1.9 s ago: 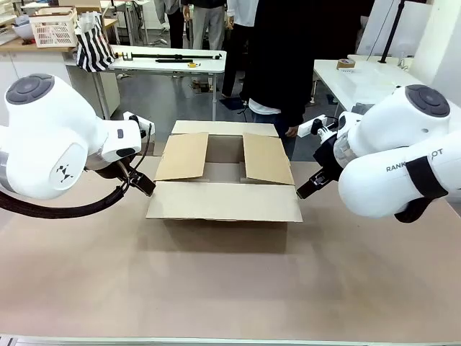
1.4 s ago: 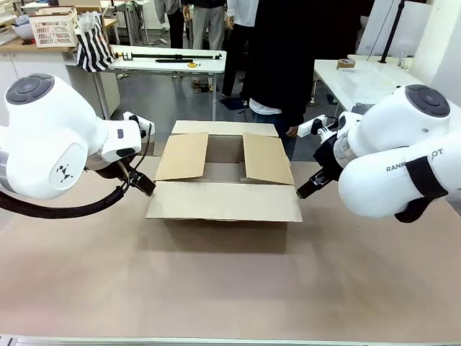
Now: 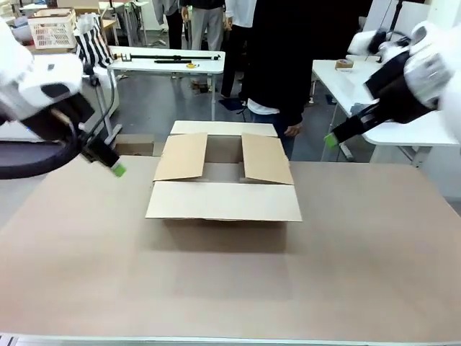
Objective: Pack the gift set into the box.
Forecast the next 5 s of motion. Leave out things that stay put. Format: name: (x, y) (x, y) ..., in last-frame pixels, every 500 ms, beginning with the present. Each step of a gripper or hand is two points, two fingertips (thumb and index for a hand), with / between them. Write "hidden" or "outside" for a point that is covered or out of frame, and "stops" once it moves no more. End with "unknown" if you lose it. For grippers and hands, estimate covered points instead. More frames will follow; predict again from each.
white digital clock: hidden (424, 101) (424, 101) (424, 100) (423, 99) (423, 98) (406, 17) hidden (369, 85) hidden hidden
hand on the left: (298, 130)/(286, 135) (297, 129)/(284, 133) (302, 117)/(291, 123) (339, 108)/(333, 113) (384, 101)/(384, 103) (429, 94)/(435, 92) (406, 21)/(412, 25) outside (375, 84)/(379, 88) (382, 90)/(387, 93) (388, 97)/(396, 99)
robot's left gripper: (119, 174)/(94, 159) (105, 108)/(109, 117) (59, 99)/(71, 122) (70, 99)/(85, 122) (86, 100)/(90, 125) (188, 127)/(159, 139) (198, 141)/(168, 140) (220, 158)/(191, 150) (220, 156)/(191, 148) (220, 153)/(189, 145) (213, 158)/(183, 150)
robot's right gripper: (359, 129)/(331, 143) (397, 109)/(385, 82) (449, 85)/outside (435, 96)/(441, 49) (439, 94)/(446, 47) stops

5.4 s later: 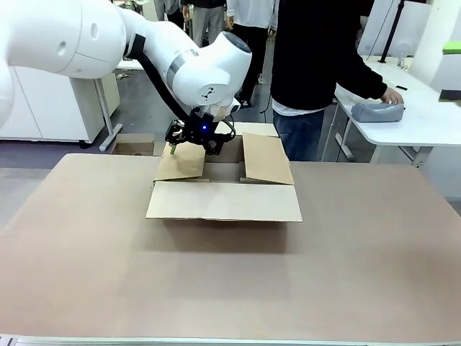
hand on the left: (393, 102)/(403, 103) (406, 71)/(412, 73) (397, 67)/(402, 70) (389, 64)/(393, 67) (388, 69)/(393, 71) (400, 88)/(408, 87) (398, 68)/(403, 65) outside outside outside outside
robot's left gripper: (203, 161)/(174, 153) (202, 152)/(172, 143) (187, 133)/(156, 123) (165, 123)/(131, 114) (143, 125)/(107, 121) (136, 127)/(104, 133) (143, 144)/(119, 153) stops
robot's right gripper: (439, 96)/(445, 48) (439, 96)/(445, 48) (439, 96)/(445, 48) (440, 95)/(446, 48) (440, 95)/(446, 48) (440, 94)/(446, 47) (440, 94)/(446, 47) (440, 94)/(446, 47) (382, 88)/(362, 57) (291, 143)/(263, 132) (292, 144)/(263, 132)

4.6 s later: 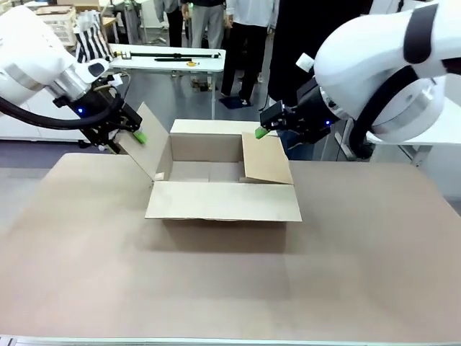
white plastic basket: hidden hidden (364, 84) hidden hidden (362, 84) (361, 84) (354, 83) (346, 81) (334, 83) (304, 90)
grey CAMPUS pencil case: hidden hidden hidden hidden hidden hidden (357, 78) hidden hidden hidden (295, 83)
white digital clock: hidden hidden (370, 84) hidden hidden hidden (371, 81) hidden hidden hidden (320, 95)
hand on the left: outside outside outside outside outside (296, 128)/(291, 133) (306, 122)/(301, 128) outside outside outside (277, 85)/(276, 100)
hand on the right: outside outside outside outside outside outside outside outside outside (331, 69)/(339, 71) (320, 74)/(328, 78)
robot's right gripper: (287, 148)/(259, 136) (292, 151)/(262, 141) (271, 157)/(239, 159) (259, 151)/(229, 157) (279, 154)/(249, 161) (295, 128)/(263, 137) (320, 119)/(286, 126) (312, 123)/(278, 129) (333, 129)/(300, 126) (338, 150)/(311, 137) (335, 154)/(309, 139)

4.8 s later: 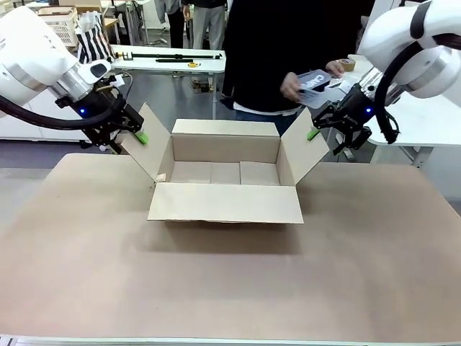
white plastic basket: (322, 88) (278, 94) (250, 93) (230, 141) (226, 167) stops
grey CAMPUS pencil case: (313, 81) (268, 86) (244, 84) (224, 129) (220, 161) (220, 166) stops
white digital clock: (336, 91) (294, 100) (272, 104) (254, 154) (249, 184) (249, 188) stops
black and yellow highlighter: hidden hidden hidden (263, 150) (261, 169) (261, 174) stops
hand on the left: (300, 84)/(299, 99) (242, 86)/(241, 102) (209, 80)/(203, 90) (184, 124)/(174, 129) (181, 157)/(171, 161) (209, 114)/(194, 123) outside outside outside outside outside
hand on the right: (331, 70)/(340, 75) (304, 80)/(311, 82) (291, 79)/(298, 85) (277, 124)/(286, 130) (269, 151)/(280, 164) (262, 114)/(267, 120) outside outside outside (287, 154)/(292, 159) (287, 151)/(291, 155)
robot's left gripper: (145, 143)/(121, 152) (145, 143)/(121, 152) (145, 143)/(121, 152) (145, 143)/(121, 152) (145, 143)/(121, 152) (145, 143)/(121, 152) (145, 143)/(121, 152) (145, 143)/(121, 152) (145, 143)/(121, 152) (152, 128)/(134, 140) (78, 77)/(101, 95)
robot's right gripper: (334, 155)/(309, 139) (336, 154)/(310, 140) (336, 154)/(310, 140) (336, 154)/(310, 140) (336, 154)/(310, 140) (336, 154)/(310, 140) (336, 154)/(310, 140) (336, 154)/(310, 140) (336, 154)/(310, 140) (328, 132)/(310, 109) (387, 90)/(417, 46)

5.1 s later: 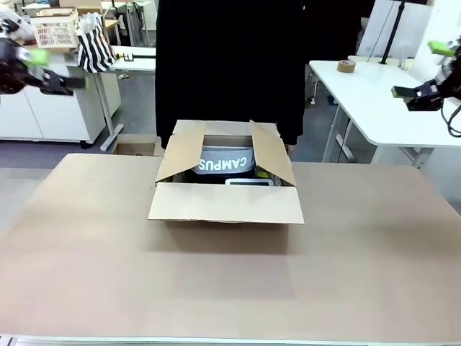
brown cardboard box: (225, 174) (225, 174) (225, 175) (225, 177) (225, 177) (225, 176) (226, 177) (230, 185) (230, 190) (227, 199) (224, 208)
hand on the left: outside (160, 152)/(148, 156) (167, 146)/(158, 153) (176, 137)/(170, 148) (187, 139)/(182, 154) (198, 147)/(195, 166) (206, 153)/(202, 173) (205, 149)/(189, 164) (205, 147)/(182, 156) (204, 152)/(180, 157) (202, 158)/(178, 164)
hand on the right: (287, 150)/(290, 154) (293, 152)/(300, 158) (284, 147)/(295, 156) (272, 139)/(285, 151) (259, 136)/(276, 150) (245, 136)/(267, 150) (236, 139)/(260, 152) (251, 152)/(265, 159) (249, 151)/(261, 157) (244, 147)/(253, 156) (244, 147)/(247, 161)
robot's left gripper: (55, 65)/(89, 86) (65, 69)/(95, 89) stops
robot's right gripper: (393, 89)/(428, 44) (381, 89)/(410, 46) stops

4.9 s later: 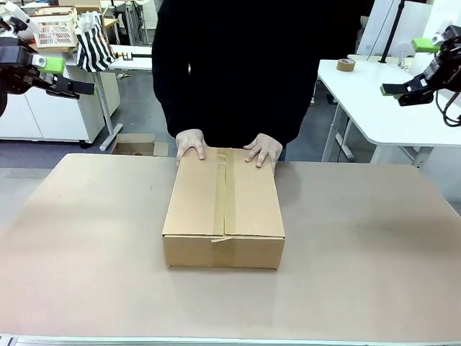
robot's left gripper: (65, 70)/(95, 89) (65, 70)/(95, 89) (66, 71)/(95, 90) (123, 107)/(143, 106) (163, 150)/(178, 137) (167, 152)/(177, 136) (184, 185)/(187, 161) (201, 203)/(207, 175) (199, 205)/(206, 180) (197, 205)/(201, 181) (197, 204)/(201, 180)
robot's right gripper: (383, 90)/(412, 47) (383, 90)/(412, 47) (382, 91)/(411, 48) (320, 114)/(333, 106) (283, 116)/(276, 132) (262, 129)/(263, 151) (244, 160)/(252, 188) (251, 172)/(254, 197) (251, 176)/(252, 199) (244, 179)/(246, 201) (242, 181)/(243, 201)

